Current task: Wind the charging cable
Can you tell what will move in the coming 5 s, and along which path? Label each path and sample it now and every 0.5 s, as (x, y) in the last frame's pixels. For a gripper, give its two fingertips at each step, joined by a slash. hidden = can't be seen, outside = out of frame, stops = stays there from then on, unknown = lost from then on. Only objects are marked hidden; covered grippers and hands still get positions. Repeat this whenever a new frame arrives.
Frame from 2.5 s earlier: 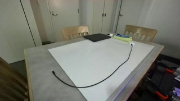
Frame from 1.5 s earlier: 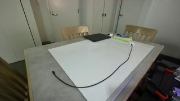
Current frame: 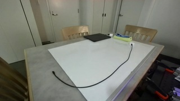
gripper: outside outside outside outside outside (122, 5)/(114, 3) (115, 13)/(109, 12) (113, 15)/(108, 14) (100, 30)/(95, 32) (88, 46)/(84, 51) (82, 53)/(74, 59)

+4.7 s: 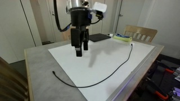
black charging cable with white adapter: (98, 71) (98, 71) (98, 71) (98, 71) (98, 71) (98, 71) (99, 71) (99, 70) (100, 66) (101, 60) (103, 59)
gripper: (85, 50)/(80, 55) (82, 52)/(74, 59) (81, 57)/(70, 68) (73, 67)/(59, 79) (68, 73)/(53, 85) (65, 78)/(50, 91) (62, 78)/(52, 86) (62, 77)/(60, 79) (59, 68)/(58, 69) (68, 48)/(67, 48) (69, 48)/(69, 48)

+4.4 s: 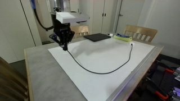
black charging cable with white adapter: (101, 60) (103, 59) (104, 58) (107, 58) (109, 57) (110, 57) (110, 57) (111, 56) (112, 54) stops
gripper: (65, 50)/(65, 50) (69, 47)/(69, 48) (74, 45)/(73, 45) (84, 44)/(84, 44) (91, 43)/(91, 43) (94, 44)/(94, 44) (95, 44)/(94, 44) (98, 43)/(98, 43) (102, 43)/(102, 43) (105, 45)/(105, 45) (105, 45)/(105, 45)

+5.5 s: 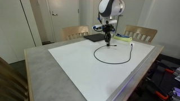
gripper: (108, 46)/(108, 46) (109, 47)/(110, 46) (109, 45)/(110, 43) (109, 45)/(110, 42) (110, 44)/(110, 41) (115, 42)/(110, 40) (115, 42)/(110, 40) (116, 41)/(109, 40) (120, 37)/(111, 38) (120, 37)/(112, 38) (125, 35)/(117, 37)

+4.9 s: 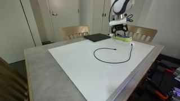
gripper: (124, 36)/(116, 37) (131, 35)/(122, 36) (133, 37)/(125, 37) (133, 39)/(125, 39) (135, 41)/(127, 41) (137, 43)/(128, 42) (137, 44)/(129, 42) (136, 45)/(128, 44) (134, 45)/(130, 44) (130, 44)/(125, 44) (122, 43)/(118, 43)

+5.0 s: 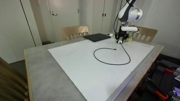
black charging cable with white adapter: (112, 54) (112, 54) (112, 55) (112, 56) (112, 57) (113, 58) (113, 58) (112, 58) stops
gripper: (122, 43)/(118, 43) (118, 42)/(114, 42) (113, 43)/(109, 44) (108, 45)/(106, 46) (107, 46)/(105, 47) (108, 48)/(108, 50) (106, 50)/(108, 51) (105, 51)/(107, 52) (104, 51)/(109, 52) (102, 52)/(107, 53) (102, 52)/(107, 53)

